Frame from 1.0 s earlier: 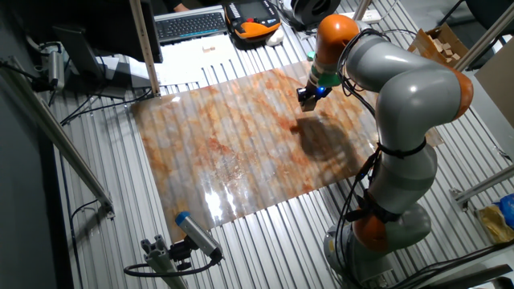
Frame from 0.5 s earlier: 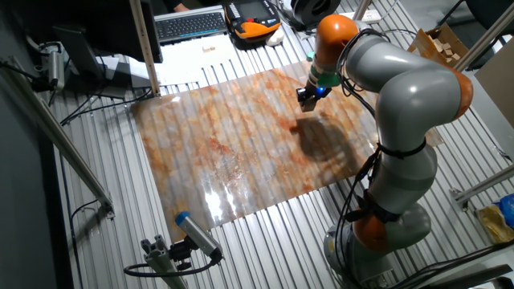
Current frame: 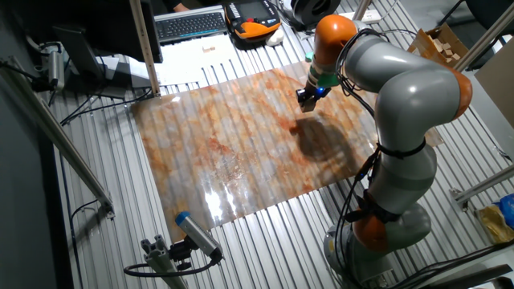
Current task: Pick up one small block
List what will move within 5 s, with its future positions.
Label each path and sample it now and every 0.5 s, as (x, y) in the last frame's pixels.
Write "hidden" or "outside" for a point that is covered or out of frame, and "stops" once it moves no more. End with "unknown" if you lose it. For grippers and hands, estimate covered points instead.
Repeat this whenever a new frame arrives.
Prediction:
small wooden block: (308, 105) (308, 106) (308, 106) (308, 106) (308, 106) (307, 106) (307, 106) (307, 106) (307, 107) (306, 109) (300, 125)

